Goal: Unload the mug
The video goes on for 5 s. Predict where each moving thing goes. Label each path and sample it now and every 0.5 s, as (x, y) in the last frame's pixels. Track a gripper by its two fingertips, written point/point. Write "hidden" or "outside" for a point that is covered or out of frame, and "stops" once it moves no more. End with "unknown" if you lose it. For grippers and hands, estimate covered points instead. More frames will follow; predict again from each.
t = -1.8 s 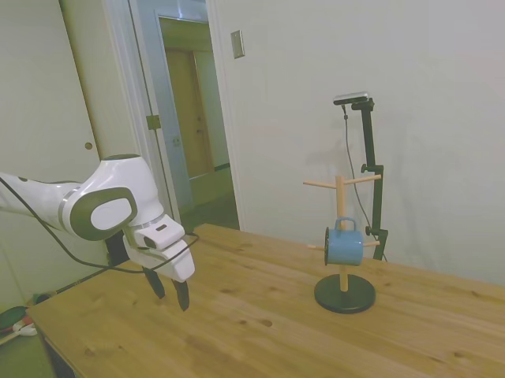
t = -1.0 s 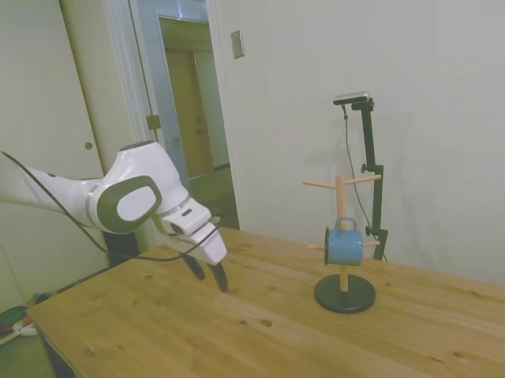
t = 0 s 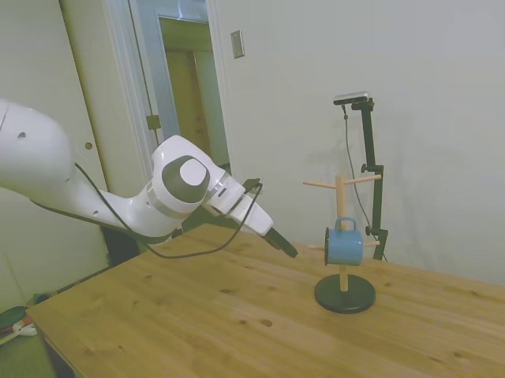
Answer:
blue mug: (344, 245) (344, 245) (344, 245) (344, 245) (344, 245) (344, 245) (345, 245) (342, 244) (334, 239) (331, 245) (327, 249)
gripper: (294, 253)/(280, 246) (321, 254)/(309, 245) (333, 256)/(322, 246) (346, 261)/(334, 250) (350, 262)/(338, 251) (350, 262)/(341, 254) (347, 259)/(343, 255) (343, 254)/(343, 254) (335, 249)/(335, 249) (328, 252)/(328, 252) (330, 262)/(330, 262)

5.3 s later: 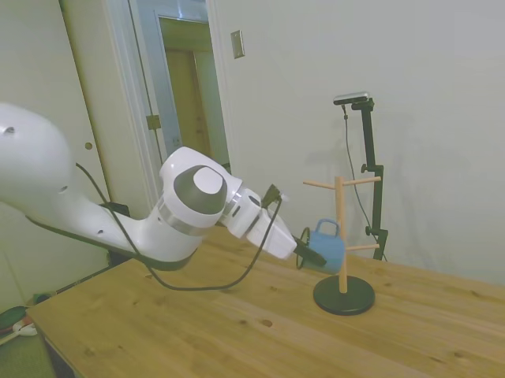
blue mug: (322, 249) (248, 239) (239, 252) (240, 264) (231, 263) (223, 266) (220, 279) (217, 292) (216, 298) stops
gripper: (310, 256)/(310, 256) (242, 243)/(242, 243) (238, 262)/(238, 262) (260, 273)/(260, 273) (257, 272)/(257, 272) (229, 272)/(229, 272) (214, 293)/(214, 293) (220, 305)/(220, 305) (224, 307)/(224, 307) (230, 307)/(225, 302) (239, 289)/(225, 279)

